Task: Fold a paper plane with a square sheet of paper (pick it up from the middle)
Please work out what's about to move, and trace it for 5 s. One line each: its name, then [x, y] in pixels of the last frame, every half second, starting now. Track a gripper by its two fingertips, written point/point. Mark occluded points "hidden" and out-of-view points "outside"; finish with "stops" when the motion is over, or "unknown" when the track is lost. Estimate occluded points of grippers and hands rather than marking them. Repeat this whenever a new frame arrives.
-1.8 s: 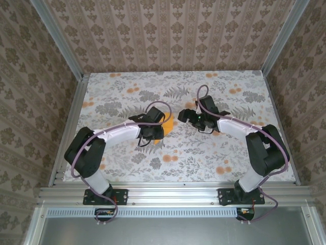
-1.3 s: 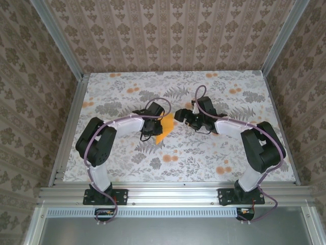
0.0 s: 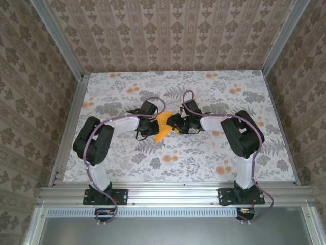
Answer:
orange folded paper: [163, 126] [164, 126] [164, 126] [167, 125] [170, 125] [172, 125] [178, 127] [183, 129] [181, 129] stops
robot's left gripper: [155, 133]/[156, 132] [155, 133]/[156, 132] [155, 133]/[156, 133] [154, 132]/[159, 131] [161, 136]/[169, 136] [164, 135]/[171, 136] [164, 133]/[170, 134] [163, 132]/[170, 133] [167, 134]/[173, 135] [171, 139]/[176, 141] [172, 137]/[175, 138]
robot's right gripper: [167, 125]/[172, 129] [165, 124]/[170, 129] [163, 126]/[167, 129] [167, 130]/[167, 130] [176, 131]/[176, 131] [177, 131]/[177, 131] [180, 129]/[180, 129] [184, 126]/[184, 126] [182, 133]/[182, 133] [180, 132]/[180, 132] [178, 132]/[179, 132]

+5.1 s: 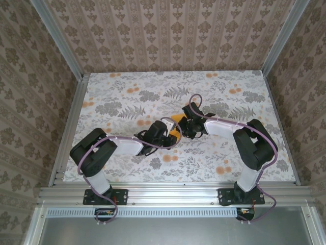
robot's left gripper: [172, 137]/[175, 138] [172, 138]/[173, 138] [171, 138]/[172, 138] [171, 137]/[172, 138] [170, 137]/[172, 138] [170, 132]/[174, 132] [166, 131]/[168, 131] [171, 131]/[171, 131] [173, 132]/[173, 132] [170, 131]/[170, 131] [166, 133]/[168, 132]
robot's right gripper: [178, 131]/[178, 131] [178, 130]/[182, 134] [181, 125]/[186, 129] [181, 130]/[182, 131] [178, 129]/[179, 130] [177, 128]/[179, 130] [177, 128]/[180, 130] [177, 128]/[180, 130] [175, 128]/[179, 131] [174, 128]/[180, 131] [173, 127]/[180, 132]

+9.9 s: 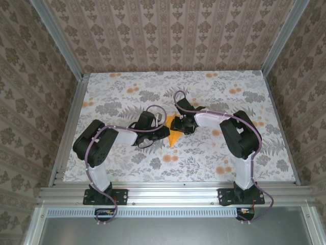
robot's left gripper: [169, 133]/[170, 133] [167, 134]/[168, 134] [171, 136]/[172, 136] [169, 140]/[170, 140] [169, 140]/[170, 140] [170, 140]/[172, 140] [171, 140]/[171, 140] [171, 140]/[171, 140] [168, 133]/[169, 132] stops

